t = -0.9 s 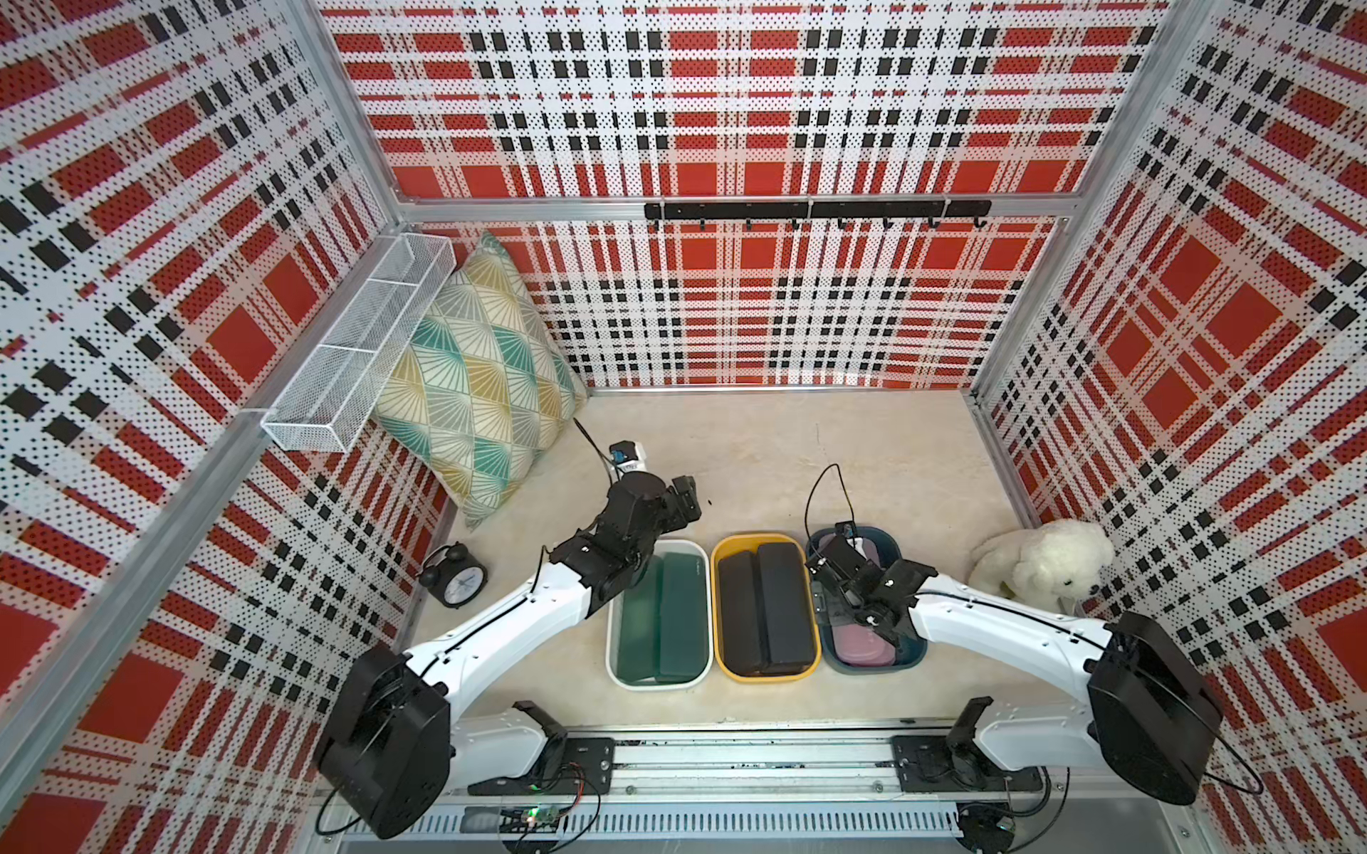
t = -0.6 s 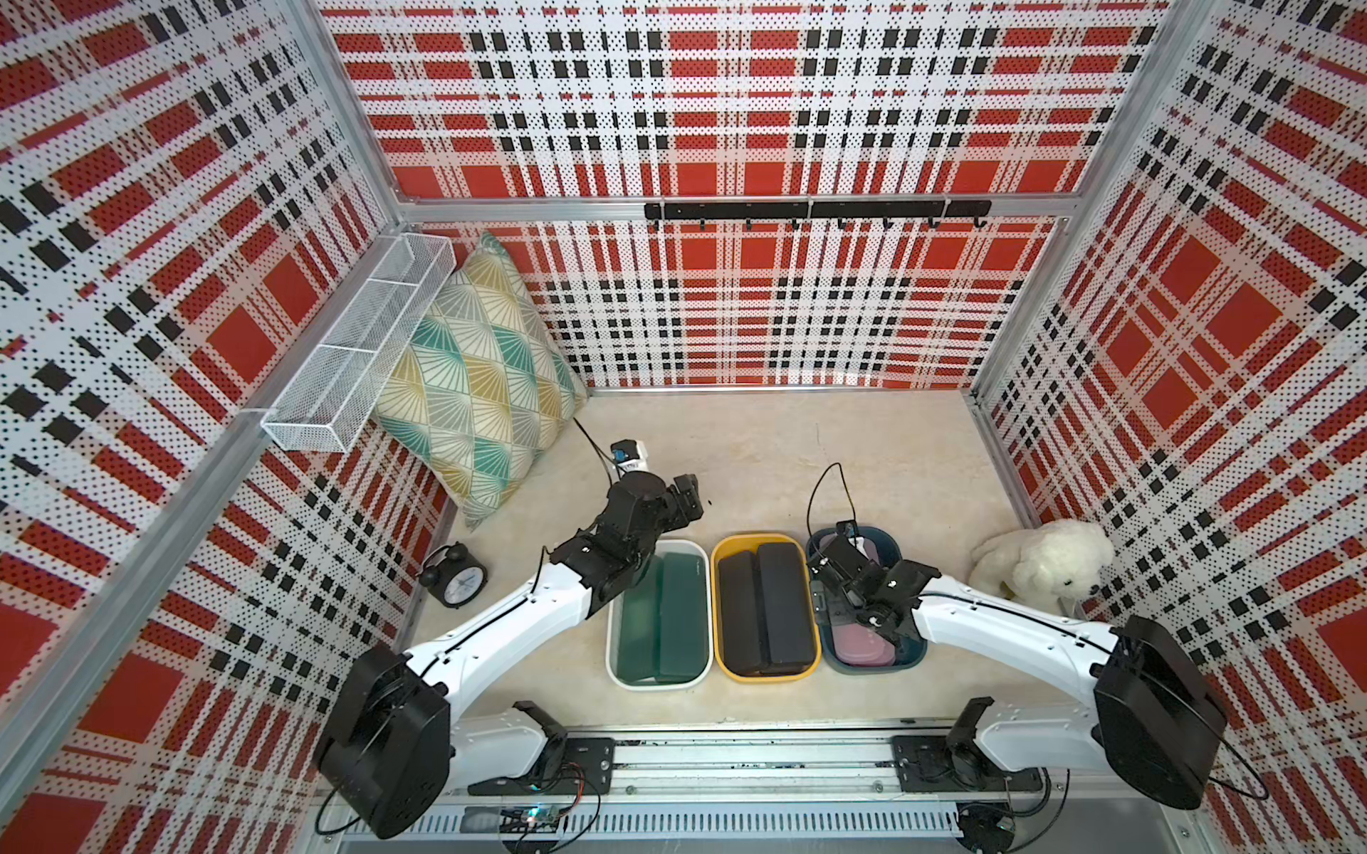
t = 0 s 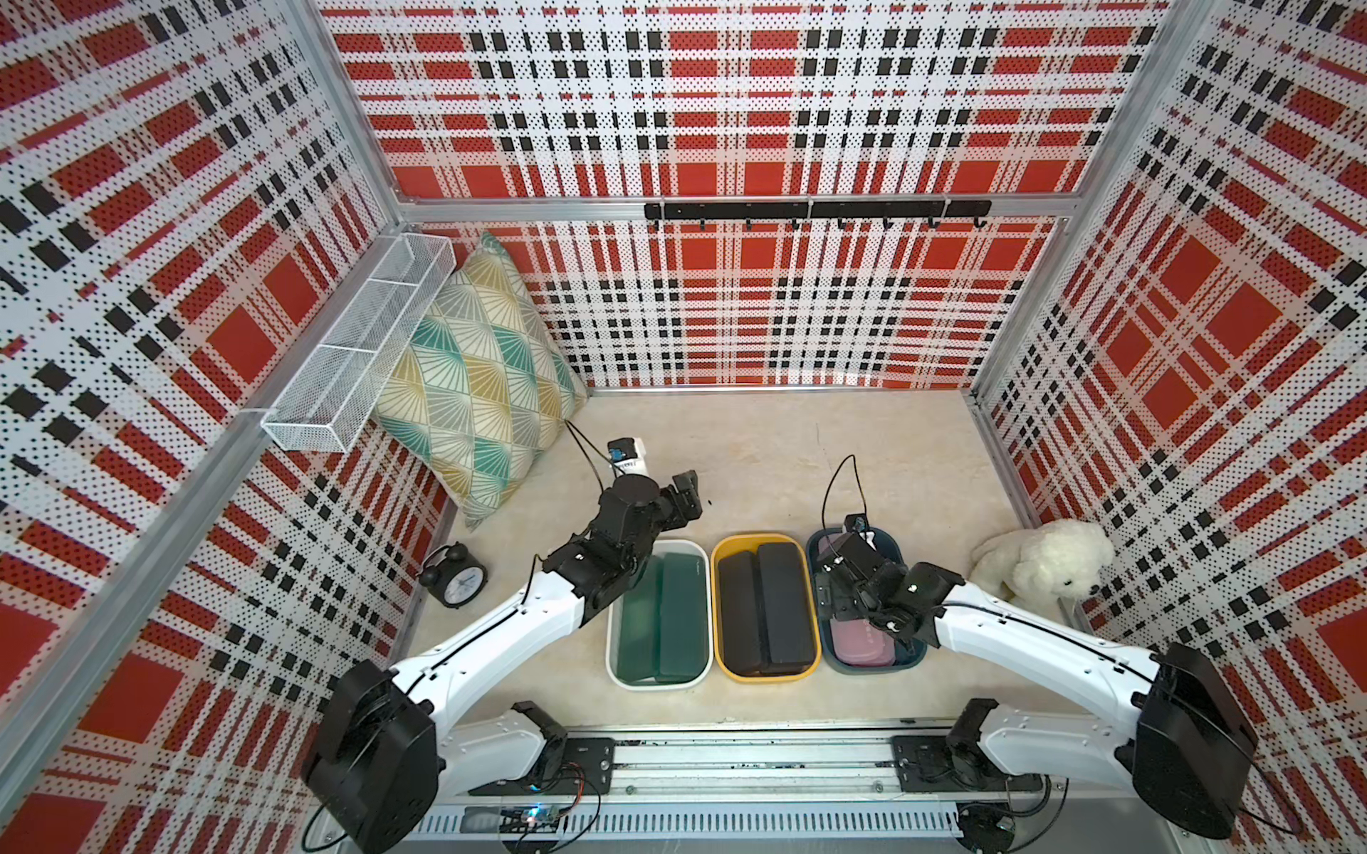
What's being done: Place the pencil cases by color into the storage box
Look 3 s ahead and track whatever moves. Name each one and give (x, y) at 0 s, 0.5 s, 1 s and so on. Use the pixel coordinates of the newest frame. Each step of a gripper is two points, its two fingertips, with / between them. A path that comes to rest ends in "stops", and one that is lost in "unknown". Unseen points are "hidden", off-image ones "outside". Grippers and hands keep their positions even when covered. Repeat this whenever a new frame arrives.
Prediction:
robot's left gripper: (650, 486)/(695, 475) (604, 481)/(652, 467) (540, 528)/(589, 509) (457, 535)/(508, 505) (495, 529)/(541, 512) (463, 509)/(517, 492) (497, 523)/(550, 506)
robot's right gripper: (824, 588)/(880, 582) (844, 549)/(903, 547) (909, 542)/(970, 549) (916, 532)/(975, 540) (904, 511)/(958, 515) (882, 495)/(933, 490) (881, 496)/(932, 491)

